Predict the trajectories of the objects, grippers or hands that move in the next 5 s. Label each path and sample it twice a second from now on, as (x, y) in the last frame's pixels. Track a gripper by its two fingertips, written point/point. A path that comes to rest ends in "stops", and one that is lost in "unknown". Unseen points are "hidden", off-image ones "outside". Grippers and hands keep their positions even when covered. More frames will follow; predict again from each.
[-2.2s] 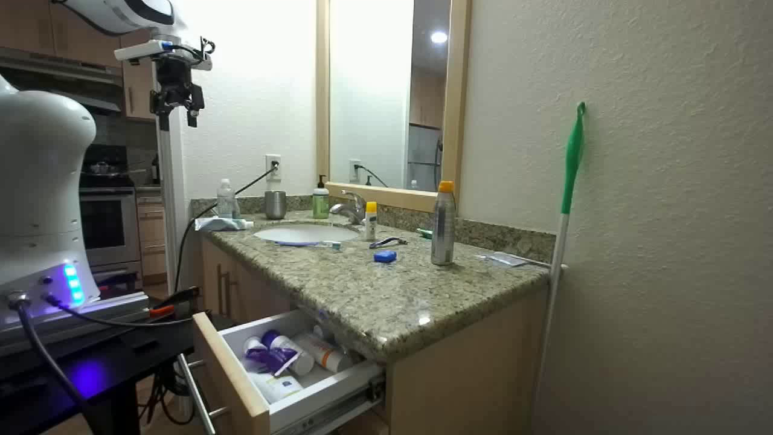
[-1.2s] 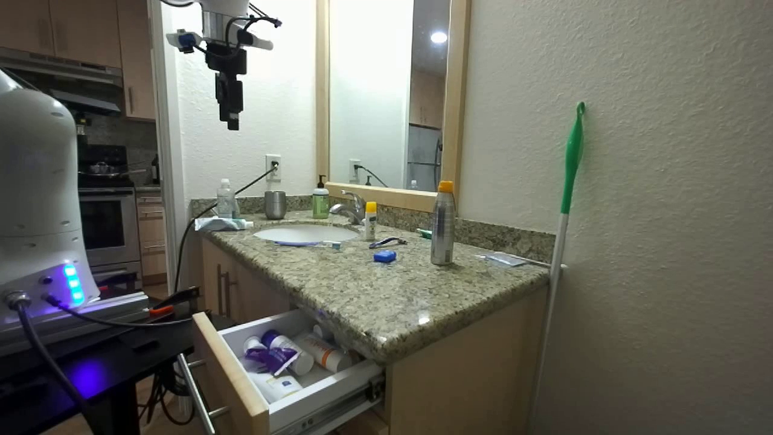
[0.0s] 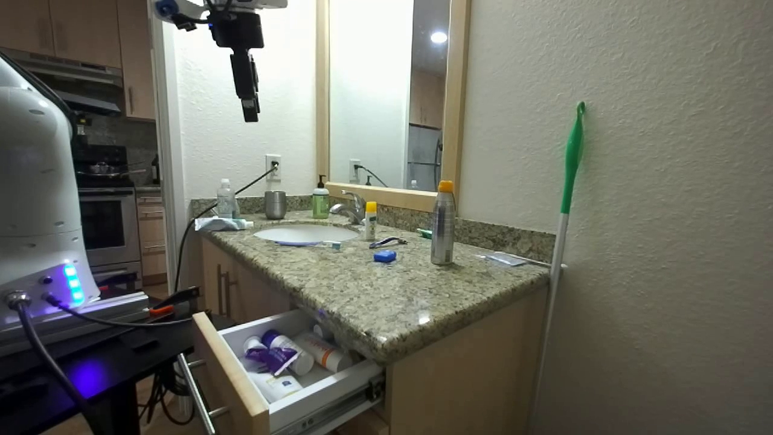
gripper: (254, 122)/(255, 114) (247, 126)/(248, 118) (249, 145)/(249, 143) (242, 178)/(241, 178) (248, 190)/(257, 187) (253, 235)/(281, 221) (262, 242)/(293, 228) (273, 277)/(311, 263) (270, 287)/(310, 274) (236, 328)/(288, 316) (237, 335)/(290, 324)

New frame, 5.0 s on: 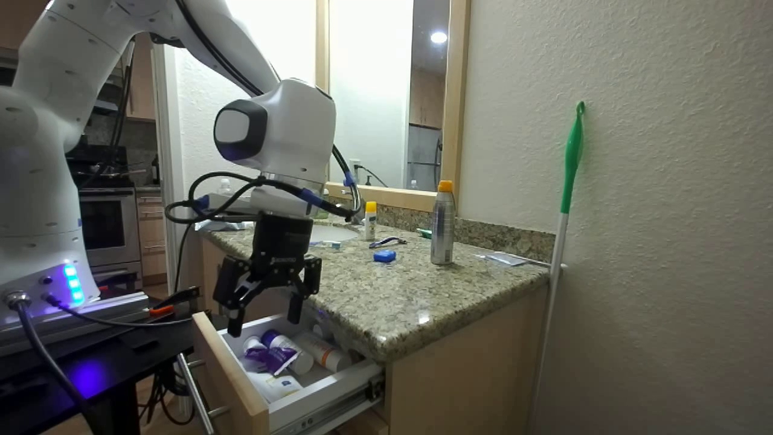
gripper: (237, 335)/(290, 324) (234, 358)/(290, 346) (241, 368)/(298, 354) (245, 366)/(304, 349) (225, 353)/(279, 341) (233, 360)/(286, 348) (240, 367)/(297, 352) (269, 346)/(320, 324) (268, 346)/(319, 324) (263, 357)/(316, 335) (259, 365)/(315, 343)

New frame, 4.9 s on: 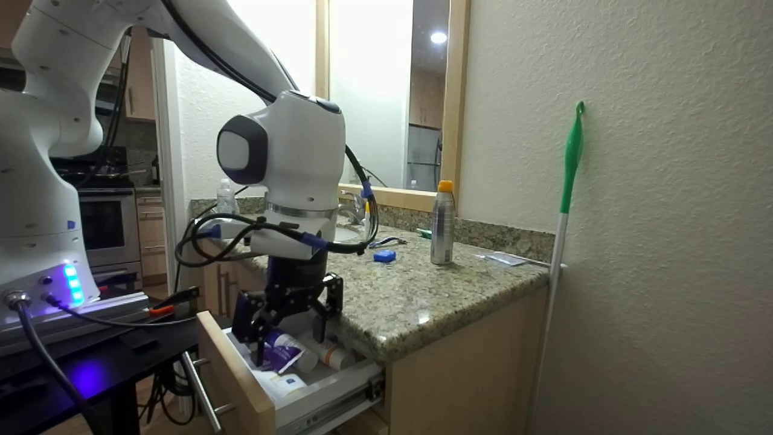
white tube with yellow cap: (281, 385) (281, 385) (281, 385) (280, 386) (277, 387) (266, 391) (255, 395) (245, 399) stops
white drawer with wooden front: (277, 375) (277, 375) (277, 375) (276, 375) (273, 376) (267, 377) (261, 378) stops
purple tube with white cap: (274, 355) (274, 355) (274, 355) (273, 356) (269, 358) (260, 361) (251, 363) (243, 366) stops
gripper: (259, 364)/(314, 343) (258, 363)/(315, 344) (259, 364)/(317, 345) (246, 368)/(303, 351) (238, 372)/(294, 362) (227, 377)/(282, 372) (223, 378)/(282, 373) (202, 385)/(266, 376) (229, 359)/(291, 352) (253, 355)/(308, 346) (247, 361)/(304, 354)

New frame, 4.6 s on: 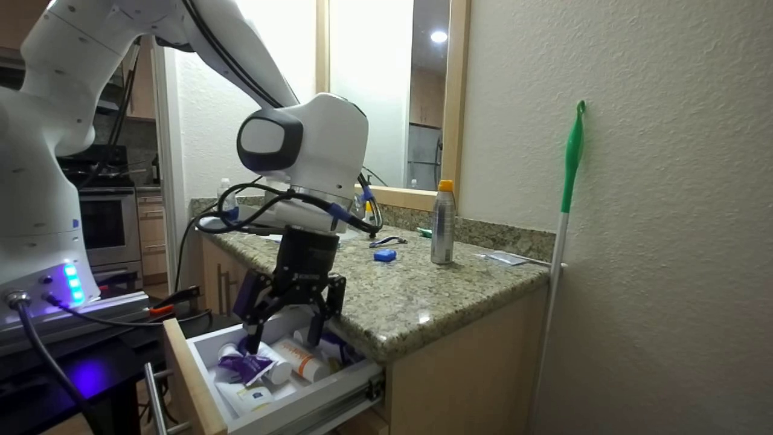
white tube with yellow cap: (245, 399) (245, 399) (245, 399) (245, 399) (250, 397) (252, 387) (238, 391) (229, 404) stops
purple tube with white cap: (243, 366) (243, 366) (243, 366) (243, 366) (244, 366) (227, 368) (213, 373) stops
gripper: (255, 353)/(310, 345) (244, 365)/(302, 358) (240, 372)/(297, 365) (231, 400)/(288, 396) (243, 406)/(297, 404) (254, 412)/(286, 410) (248, 416)/(269, 416) (219, 410)/(219, 410) (187, 387)/(213, 385) (182, 364)/(240, 361) (197, 362)/(259, 360)

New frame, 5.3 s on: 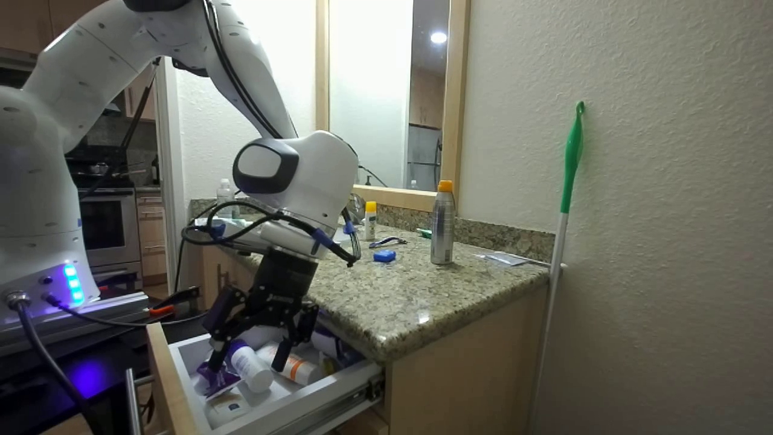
white tube with yellow cap: (227, 408) (227, 408) (226, 408) (234, 405) (260, 393) (251, 377) (242, 362) (235, 343) (265, 264) (302, 216) (314, 199)
purple tube with white cap: (216, 377) (216, 377) (214, 378) (218, 376) (232, 367) (229, 374) (226, 381) (223, 387) stops
gripper: (217, 371)/(274, 370) (226, 384)/(285, 378) (213, 425)/(274, 402) (223, 425)/(281, 403) (264, 410)/(290, 400) (261, 411)/(278, 406) (213, 408)/(228, 405) (225, 349)/(243, 348) (257, 269)/(274, 268) (299, 226)/(312, 223) (309, 203)/(321, 201)

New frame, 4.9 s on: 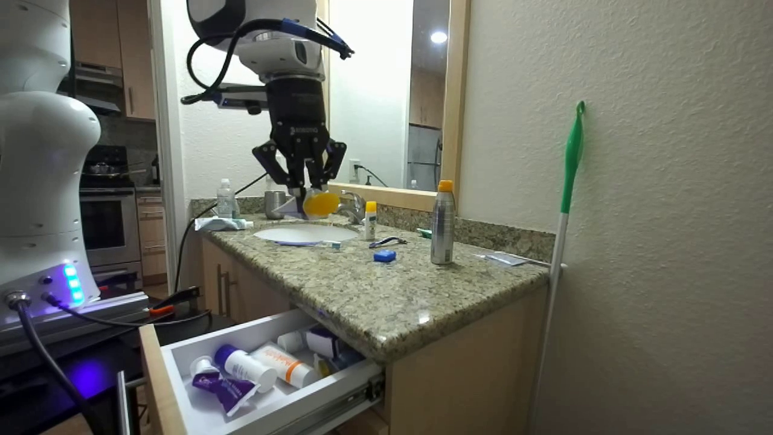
white tube with yellow cap: (309, 207) (342, 173) (362, 227) (363, 252) (366, 268) stops
gripper: (305, 212)/(317, 210) (341, 171)/(351, 169) (356, 238)/(366, 237) (356, 258)/(366, 257) (359, 278)/(371, 277) (352, 272)/(387, 268) (318, 237)/(358, 231) (309, 223)/(343, 216) (327, 179)/(344, 181) (339, 161)/(349, 169) (349, 157)/(345, 164)

